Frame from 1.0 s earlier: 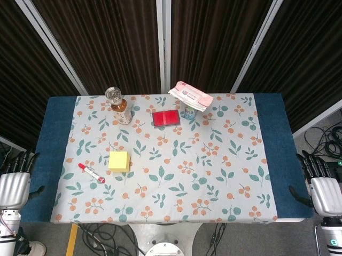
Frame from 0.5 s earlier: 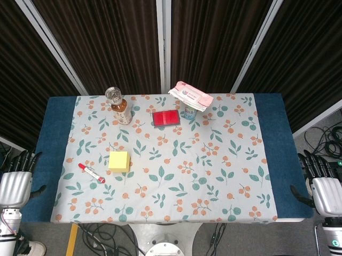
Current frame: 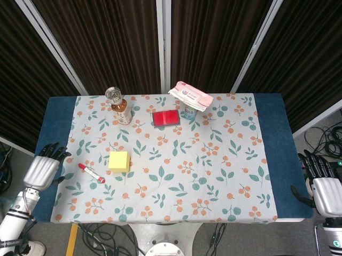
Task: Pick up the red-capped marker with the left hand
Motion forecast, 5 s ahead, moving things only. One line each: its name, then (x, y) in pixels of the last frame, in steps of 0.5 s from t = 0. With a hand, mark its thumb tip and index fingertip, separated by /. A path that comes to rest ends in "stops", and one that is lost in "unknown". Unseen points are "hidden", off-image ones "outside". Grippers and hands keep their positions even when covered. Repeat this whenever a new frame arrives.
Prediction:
red-capped white marker: (92, 173) (92, 173) (92, 173) (92, 173) (92, 173) (92, 174) (90, 174) (80, 171) (85, 166) (97, 163) (116, 161)
yellow cube: (119, 162) (119, 162) (119, 162) (119, 162) (119, 162) (119, 162) (119, 162) (119, 162) (119, 162) (123, 162) (142, 160)
left robot hand: (64, 178)/(71, 155) (82, 177)/(92, 161) (87, 177)/(96, 165) (88, 177)/(96, 166) (90, 176)/(96, 167) (90, 176)/(95, 168) (88, 176)/(92, 168) (75, 173)/(78, 166) (83, 169)/(84, 162) (97, 165)/(99, 158) (115, 164)/(118, 156)

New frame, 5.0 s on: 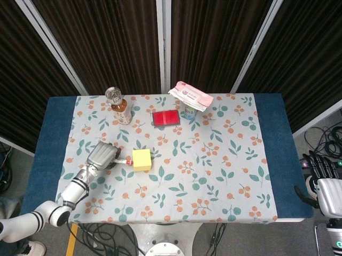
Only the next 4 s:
red-capped white marker: (116, 161) (128, 157) (125, 159) (141, 157) (158, 156) (145, 153) (124, 156) stops
yellow cube: (142, 160) (152, 158) (152, 158) (166, 155) (181, 153) stops
left robot hand: (115, 164)/(118, 156) (127, 160)/(129, 153) (124, 162)/(126, 155) (140, 159)/(142, 151) (157, 158)/(159, 151) (144, 155)/(146, 148) (121, 159)/(125, 150) (106, 160)/(111, 142) (61, 167)/(59, 141)
right robot hand: (295, 186)/(303, 154) (297, 187)/(305, 155) (296, 186)/(304, 155) (294, 187)/(302, 155) (286, 188)/(291, 156) (288, 189)/(293, 157) (286, 188)/(291, 156) (290, 187)/(295, 155) (293, 186)/(299, 154)

